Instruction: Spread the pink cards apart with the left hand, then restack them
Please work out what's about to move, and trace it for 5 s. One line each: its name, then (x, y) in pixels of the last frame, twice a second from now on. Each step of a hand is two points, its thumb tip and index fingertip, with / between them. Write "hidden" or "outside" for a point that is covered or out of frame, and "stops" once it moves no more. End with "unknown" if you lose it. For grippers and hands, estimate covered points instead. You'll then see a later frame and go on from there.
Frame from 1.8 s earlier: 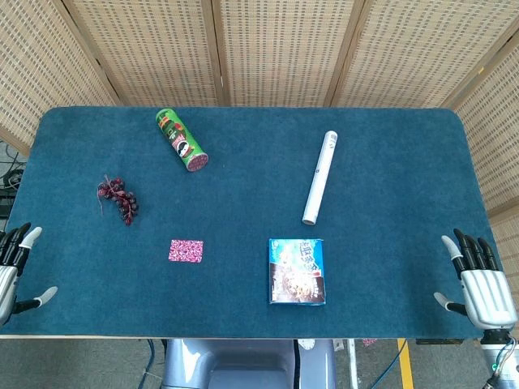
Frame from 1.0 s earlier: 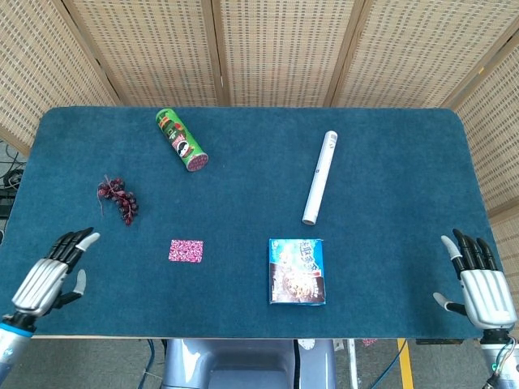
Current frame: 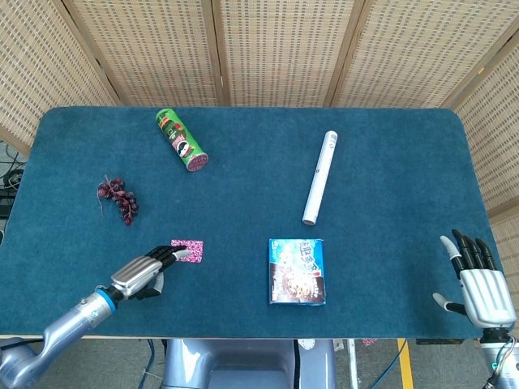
pink patterned card: (186, 250) (186, 250) (176, 243) (162, 235) (145, 229) stops
pink patterned card: hidden hidden hidden (179, 245) (179, 245) (179, 245) (179, 245) (179, 236) (176, 220) stops
left robot hand: (161, 274)/(189, 252) (178, 277)/(205, 259) (170, 268)/(195, 250) (159, 259)/(182, 240) (144, 250)/(166, 229) (155, 262)/(181, 241) (164, 270)/(190, 251) (166, 262)/(190, 244) (167, 244)/(189, 225) (157, 236)/(168, 202) (147, 253)/(152, 208)

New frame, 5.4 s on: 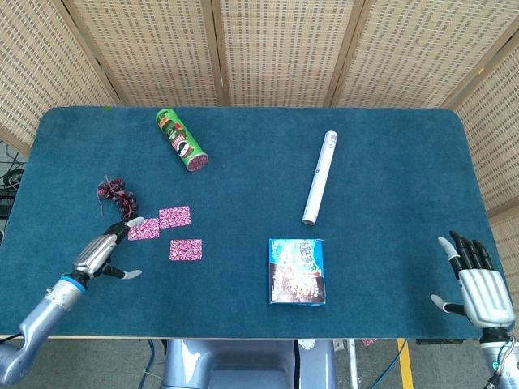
bunch of dark purple grapes: (118, 199) (118, 199) (107, 190) (99, 183) stops
left robot hand: (140, 271)/(143, 219) (151, 264)/(152, 213) (130, 242)/(124, 196) (111, 232)/(107, 192) (119, 238)/(121, 203) (141, 235)/(143, 204) (166, 223)/(167, 196) (169, 227)/(170, 200) (172, 230)/(173, 205) stops

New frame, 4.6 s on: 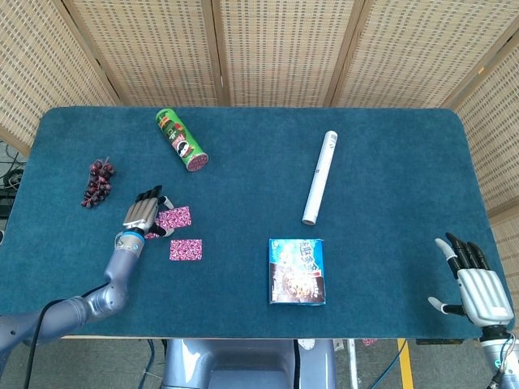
pink patterned card: (175, 218) (173, 217) (165, 222) (152, 230) (146, 229) stops
left robot hand: (174, 229)/(173, 208) (172, 228)/(171, 208) (162, 233)/(162, 211) (149, 242)/(150, 220) (142, 240)/(143, 218) (141, 239)/(142, 217) (143, 241)/(144, 212) (160, 250)/(166, 215) (180, 258)/(186, 226) (186, 262)/(191, 232) (187, 264)/(191, 235)

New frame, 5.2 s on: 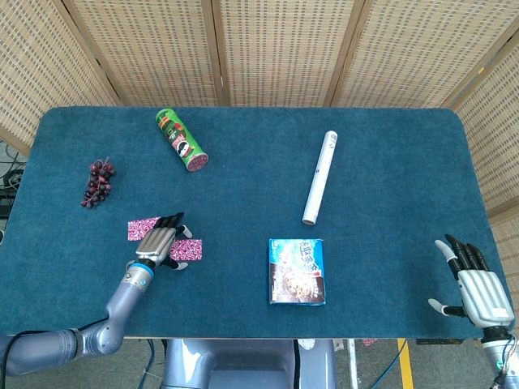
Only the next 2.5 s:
pink patterned card: (186, 250) (184, 250) (172, 243) (143, 232) (141, 229) (143, 227)
left robot hand: (187, 264)/(191, 237) (185, 261)/(188, 238) (174, 253)/(175, 231) (145, 244)/(144, 222) (144, 239)/(142, 219) (145, 237)/(139, 194)

